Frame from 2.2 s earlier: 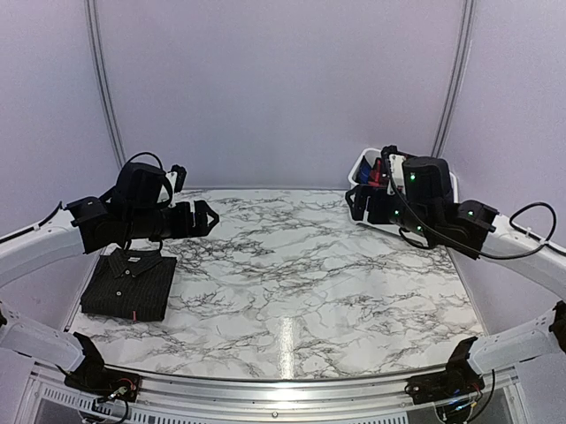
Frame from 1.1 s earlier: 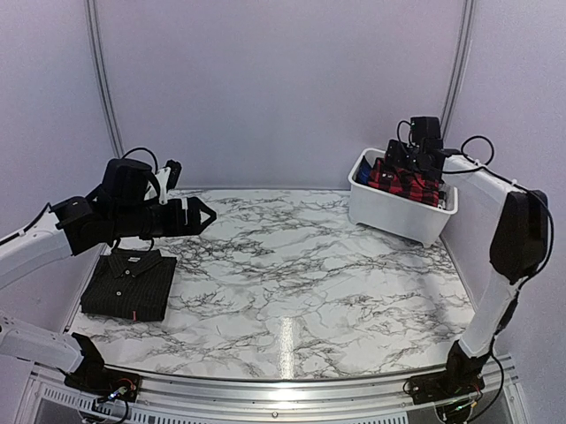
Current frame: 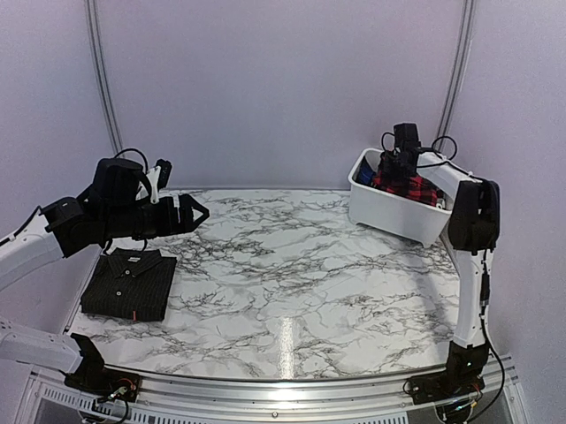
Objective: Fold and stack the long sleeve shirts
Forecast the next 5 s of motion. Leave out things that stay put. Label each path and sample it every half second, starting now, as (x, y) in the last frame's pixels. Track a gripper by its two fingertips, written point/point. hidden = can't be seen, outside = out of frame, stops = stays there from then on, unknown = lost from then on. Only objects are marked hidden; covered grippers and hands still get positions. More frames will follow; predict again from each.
red and black plaid shirt: (404, 182) (359, 169) (313, 156) (299, 230) (297, 295) (297, 309) (297, 309) (297, 309) (291, 303) (283, 294) (277, 287)
robot's left gripper: (178, 220)/(207, 213) (176, 219)/(206, 212) (173, 216)/(204, 210) (174, 213)/(204, 207) (190, 239)/(219, 236) (252, 287)/(283, 294) (325, 324)/(354, 340) (325, 338)/(326, 339) (309, 289)/(309, 289) (214, 205)/(214, 205) (188, 183)/(188, 183)
robot's right gripper: (396, 167)/(396, 167) (392, 110)/(392, 110) (338, 68)/(338, 68) (320, 64)/(320, 64) (298, 194)/(316, 196) (334, 241)/(352, 241) (363, 265)/(381, 266) (364, 271)/(381, 273) (358, 275)/(376, 277) (340, 274)/(358, 275) (318, 294)/(329, 294)

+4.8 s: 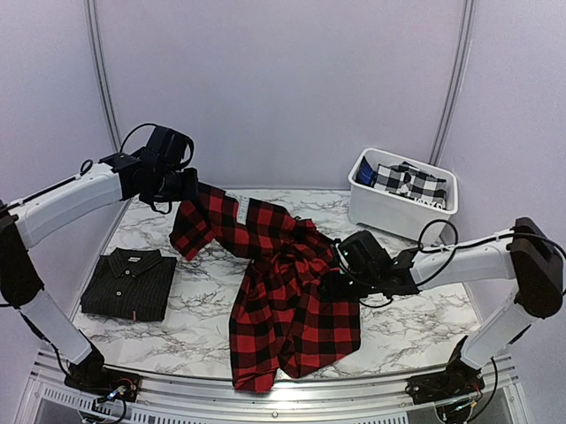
red and black plaid shirt: (278, 288) (275, 285) (273, 283) (264, 285) (261, 287) (261, 287) (270, 285) (276, 282) stops
robot's left gripper: (189, 189)/(189, 189) (170, 180)/(170, 180) (158, 183)/(158, 183) (149, 176)/(149, 176) (148, 174)/(169, 167) (184, 190)/(209, 185) (204, 261)/(230, 258) (204, 293)/(231, 291) (187, 324)/(211, 322) (183, 346)/(198, 345) (182, 352)/(196, 352)
robot's right gripper: (318, 289)/(331, 288) (330, 297)/(341, 297) (361, 284)/(372, 286) (361, 261)/(376, 263) (347, 311)/(367, 310) (356, 316)/(368, 317) (398, 269)/(398, 269) (418, 240)/(418, 240) (370, 242)/(385, 241) (335, 338)/(350, 333) (329, 355)/(343, 351)

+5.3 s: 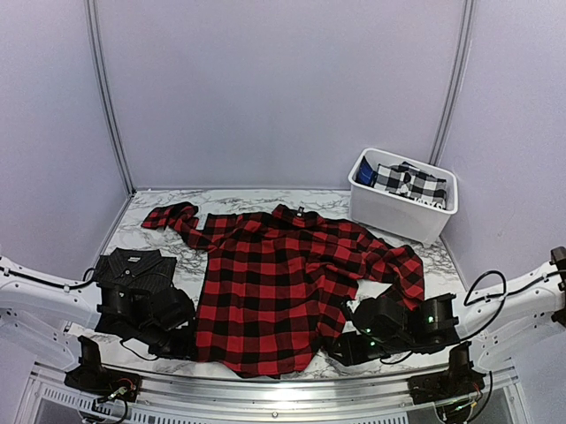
red and black plaid shirt: (279, 283) (281, 286) (283, 290) (284, 296) stops
robot's left gripper: (192, 353)/(197, 353) (186, 348)/(186, 348) (164, 326)/(164, 326) (156, 325)/(160, 326) (164, 282)/(184, 283) (161, 223)/(177, 218) (166, 217)/(182, 210) (151, 222)/(166, 215) (142, 219)/(156, 211) (148, 220)/(154, 216) (151, 216)/(151, 216)
robot's right gripper: (329, 353)/(340, 350) (341, 351)/(341, 351) (374, 362)/(374, 362) (378, 383)/(378, 383) (350, 325)/(364, 320) (311, 248)/(320, 247) (289, 238)/(295, 238) (295, 209)/(306, 209) (286, 210)/(304, 209) (275, 190)/(294, 188) (290, 242)/(310, 238)

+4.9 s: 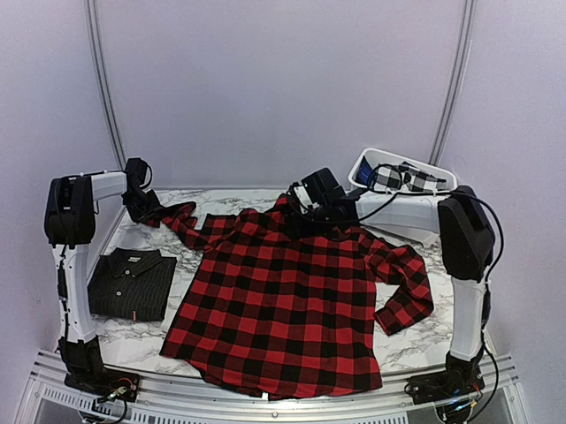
robot's left gripper: (152, 216)/(152, 216) (129, 190)/(129, 190) (111, 177)/(111, 177) (113, 172)/(113, 172) (206, 188)/(206, 188) (257, 250)/(270, 249) (212, 252)/(228, 247) (180, 268)/(195, 262) (173, 295)/(188, 290) (157, 321)/(173, 315) (149, 346)/(157, 343)
robot's right gripper: (284, 232)/(304, 227) (294, 254)/(314, 249) (281, 260)/(300, 255) (273, 257)/(292, 251) (281, 221)/(303, 218) (298, 247)/(319, 242) (252, 262)/(273, 251) (251, 286)/(269, 269) (273, 272)/(275, 270) (287, 240)/(287, 240) (284, 239)/(284, 239)

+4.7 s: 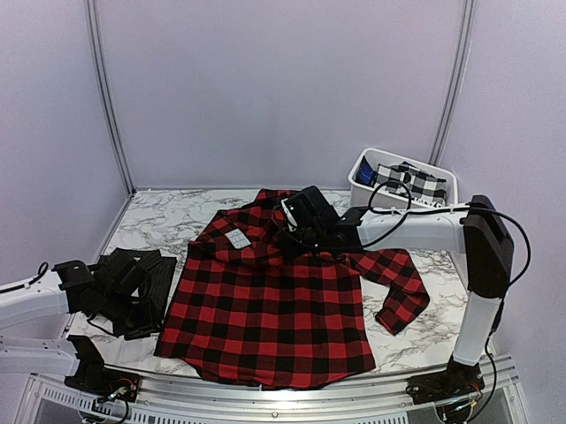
red and black plaid shirt: (284, 293) (284, 293) (284, 293) (288, 287) (296, 282) (300, 283) (299, 286) (298, 289) stops
robot's left gripper: (150, 333)/(163, 329) (149, 352)/(156, 350) (153, 351)/(157, 350) (167, 329)/(167, 329) (218, 312)/(218, 312) (258, 334)/(258, 334) (251, 350)/(251, 350) (245, 354)/(256, 358) (241, 289)/(257, 294) (228, 217)/(246, 228) (246, 211)/(258, 219)
robot's right gripper: (285, 241)/(285, 241) (283, 239)/(283, 239) (281, 236)/(281, 236) (278, 193)/(278, 193) (319, 143)/(319, 143) (339, 138)/(339, 138) (324, 162)/(324, 162) (299, 175)/(299, 175) (278, 199)/(278, 199) (266, 212)/(266, 212) (264, 220)/(264, 220)

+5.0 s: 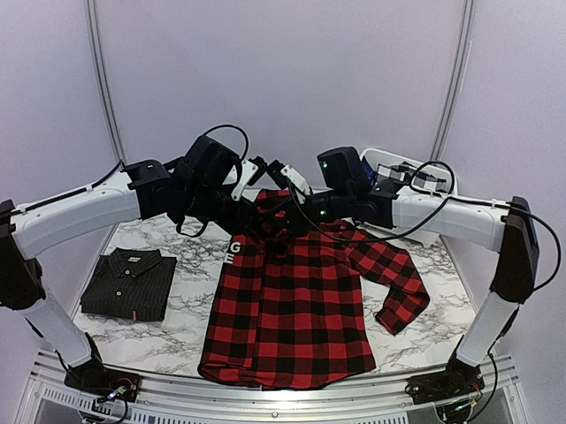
robot's left gripper: (246, 211)/(258, 219) (256, 213)/(256, 213) (208, 253)/(208, 253) (199, 256)/(199, 256) (248, 167)/(248, 167) (290, 168)/(290, 168) (283, 238)/(283, 238) (250, 294)/(250, 294) (250, 306)/(250, 306) (218, 343)/(227, 345) (207, 325)/(223, 324)
robot's right gripper: (264, 220)/(264, 220) (265, 222)/(278, 211) (290, 210)/(311, 203) (287, 236)/(305, 231) (295, 245)/(314, 242) (307, 248)/(327, 247) (308, 215)/(327, 215) (294, 233)/(311, 231) (286, 223)/(304, 221) (275, 223)/(292, 219) (258, 228)/(274, 223)

